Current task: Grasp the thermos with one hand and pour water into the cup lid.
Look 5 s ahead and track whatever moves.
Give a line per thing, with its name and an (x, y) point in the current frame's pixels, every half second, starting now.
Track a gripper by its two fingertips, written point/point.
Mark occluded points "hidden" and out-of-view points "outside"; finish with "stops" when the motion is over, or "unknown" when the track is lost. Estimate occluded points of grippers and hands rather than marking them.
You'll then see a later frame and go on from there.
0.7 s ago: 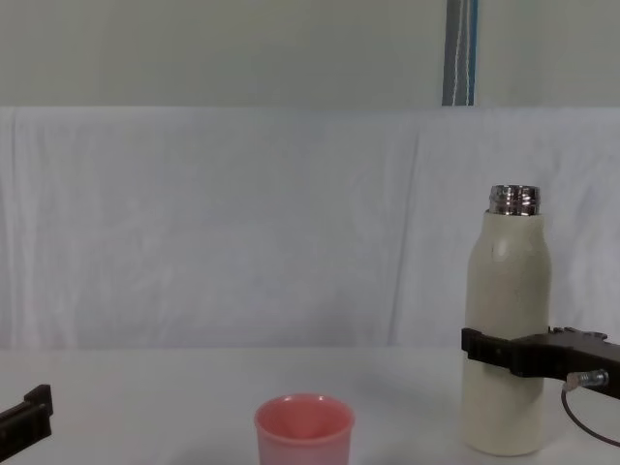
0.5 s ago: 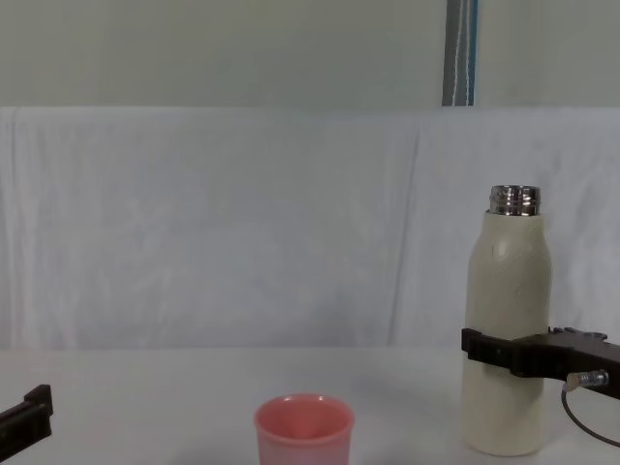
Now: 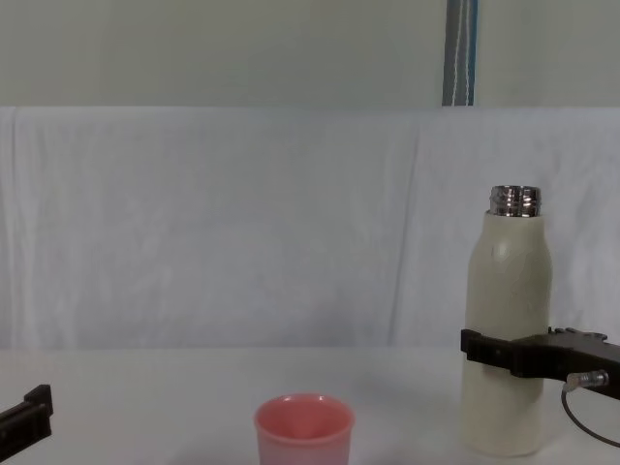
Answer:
robot's right gripper: (462, 332)/(528, 330) (462, 332)/(528, 330) (462, 332)/(528, 329) (462, 332)/(527, 330) (463, 332)/(528, 329) (468, 336)/(533, 332) (474, 337)/(539, 333) (484, 336)/(550, 332) (489, 338)/(555, 334) (500, 347)/(568, 343) (518, 337)/(591, 332)

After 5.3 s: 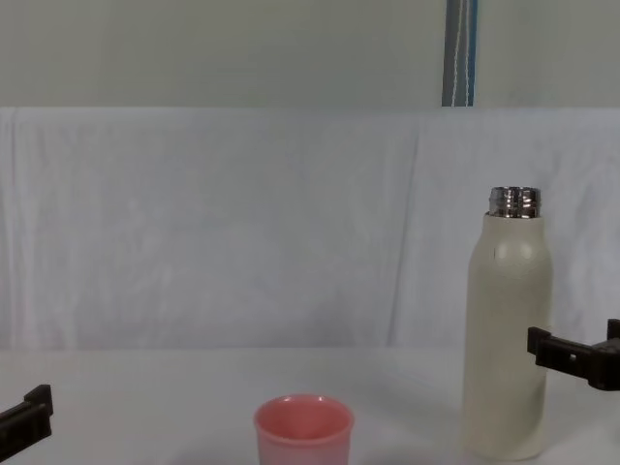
robot's right gripper: (528, 330)/(605, 326) (536, 323)/(616, 316) (524, 333)/(606, 322) (508, 337)/(588, 330) (488, 356)/(567, 348) (480, 365)/(559, 352) (479, 368)/(558, 356) stops

